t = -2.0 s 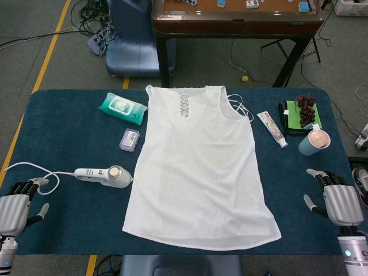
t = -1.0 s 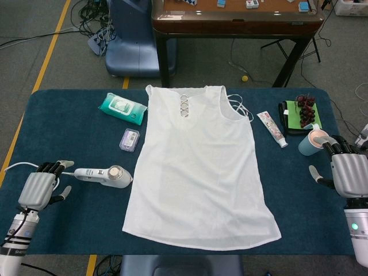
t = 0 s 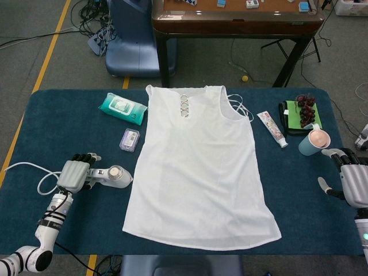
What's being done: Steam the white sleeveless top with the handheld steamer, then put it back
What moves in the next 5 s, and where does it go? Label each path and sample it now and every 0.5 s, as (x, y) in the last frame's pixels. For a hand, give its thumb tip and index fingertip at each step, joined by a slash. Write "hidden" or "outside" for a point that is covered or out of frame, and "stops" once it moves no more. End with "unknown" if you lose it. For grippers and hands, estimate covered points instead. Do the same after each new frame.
white handheld steamer: (106, 177) (106, 176) (106, 174) (108, 172) (112, 169) (129, 169) (150, 171) (164, 173) (164, 173) (160, 174) (166, 177)
left robot hand: (94, 181)/(101, 159) (94, 179)/(101, 162) (97, 176)/(101, 166) (100, 174)/(104, 165) (104, 171)/(106, 161) (120, 171)/(121, 161) (141, 173)/(143, 162) (157, 174)/(159, 163) (158, 174)/(159, 163) (153, 175)/(156, 164) (159, 178)/(161, 166)
right robot hand: (319, 178)/(322, 151) (323, 181)/(326, 155) (325, 183)/(329, 156) (323, 184)/(327, 158) (310, 188)/(311, 162) (287, 194)/(282, 169) (259, 204)/(246, 183) (234, 227)/(222, 197) (223, 228)/(211, 198) (224, 230)/(213, 200) (226, 231)/(215, 201)

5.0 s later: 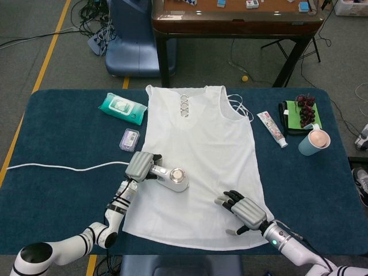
white handheld steamer: (166, 177) (168, 177) (163, 185) (159, 196) (159, 195) (159, 182) (159, 180) (160, 191) (155, 195) (153, 182) (149, 173)
left robot hand: (159, 178)/(161, 166) (161, 178)/(164, 167) (156, 186)/(159, 174) (151, 196)/(155, 184) (151, 196)/(155, 184) (151, 184)/(154, 172) (152, 182)/(155, 170) (152, 192)/(156, 180) (147, 195)/(152, 184) (146, 182)/(150, 171) (142, 173)/(146, 162)

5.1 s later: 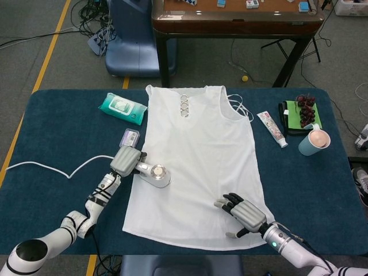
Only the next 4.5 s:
white handheld steamer: (148, 171) (161, 190) (163, 198) (151, 189) (134, 179) (113, 171) (95, 172) (99, 176) (103, 179) (101, 178)
left robot hand: (141, 172)/(145, 160) (153, 189)/(158, 178) (155, 196)/(160, 185) (143, 188)/(148, 177) (127, 179)/(131, 168) (105, 174)/(108, 162) (88, 176)/(88, 163) (92, 180)/(92, 163) (96, 183)/(93, 149) (74, 182)/(68, 148)
right robot hand: (226, 234)/(214, 204) (226, 235)/(214, 204) (226, 235)/(214, 205) (225, 236)/(214, 205) (226, 230)/(214, 197) (228, 215)/(217, 179) (250, 193)/(245, 155) (257, 193)/(252, 155) (264, 188)/(261, 150) (275, 190)/(272, 152)

